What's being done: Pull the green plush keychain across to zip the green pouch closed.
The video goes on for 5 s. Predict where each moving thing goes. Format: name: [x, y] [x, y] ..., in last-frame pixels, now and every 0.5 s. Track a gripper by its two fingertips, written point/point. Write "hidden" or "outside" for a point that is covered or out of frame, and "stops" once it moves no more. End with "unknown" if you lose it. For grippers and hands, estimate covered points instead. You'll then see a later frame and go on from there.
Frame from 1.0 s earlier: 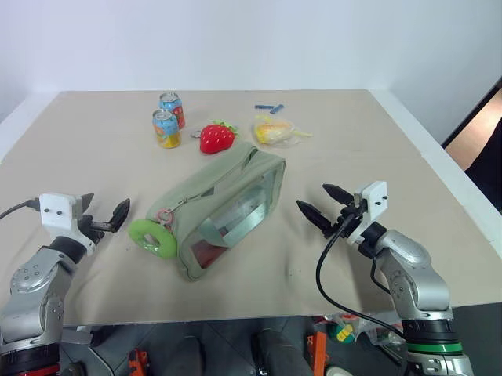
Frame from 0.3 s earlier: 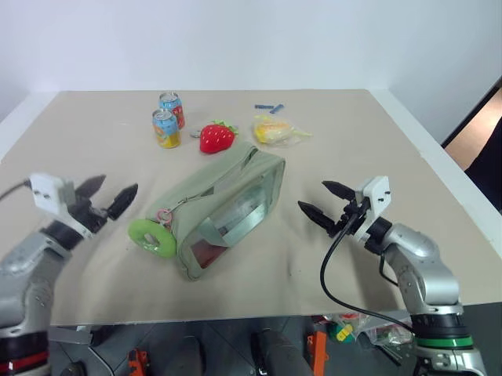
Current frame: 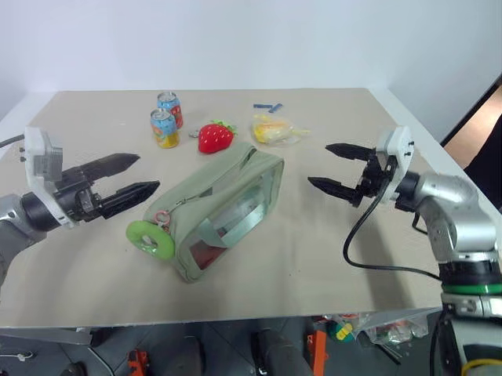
green zipper pouch: [217, 210] [217, 210] [214, 210] [227, 199] [243, 185] stops
green plush ring keychain: [151, 238] [149, 240] [143, 235] [157, 214] [169, 168] [173, 168] [170, 168] [193, 160] [219, 152] [233, 157] [226, 151]
left gripper: [140, 157]/[160, 183] [185, 165]/[198, 201] [187, 168]/[202, 204] [182, 163]/[198, 197] [175, 157]/[192, 187] [130, 164]/[157, 176] [154, 170]/[172, 179] [184, 158]/[194, 166] [215, 144]/[221, 150] [228, 143]/[234, 152] [190, 145]/[208, 174]
right gripper: [325, 146]/[307, 178] [275, 137]/[271, 174] [275, 162]/[271, 169] [292, 157]/[286, 165] [305, 165]/[300, 172] [307, 168]/[302, 174] stops

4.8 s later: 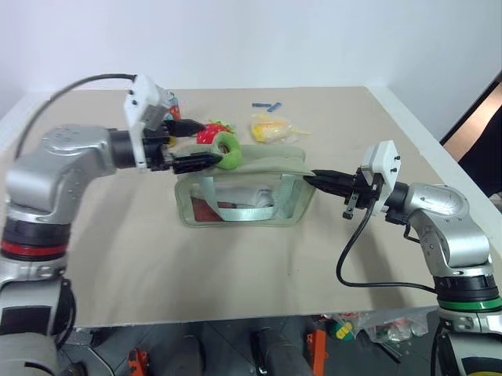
green zipper pouch: [244, 186] [246, 185] [245, 185] [249, 185] [255, 186] [258, 184] [260, 183] [266, 180] [270, 177] stops
green plush ring keychain: [226, 151] [225, 150] [222, 147] [224, 147] [230, 148] [243, 135] [256, 122] [305, 124] [357, 162] [339, 191] [336, 186]
left gripper: [206, 127]/[223, 157] [166, 172]/[187, 198] [180, 173]/[191, 184] [190, 175]/[196, 178] [195, 175]/[201, 179] [198, 173]/[203, 176] [200, 170]/[205, 173] [207, 168]/[212, 171] [214, 166]/[219, 169] [209, 159]/[220, 165] [197, 149]/[223, 164]
right gripper: [310, 170]/[303, 177] [309, 168]/[303, 175] [311, 171]/[299, 192] [273, 148]/[261, 179] [221, 117]/[213, 152] [234, 112]/[227, 137] [248, 108]/[242, 122] [298, 115]/[293, 122] [351, 153]/[347, 159] [344, 169]/[331, 179] [361, 140]/[333, 161]

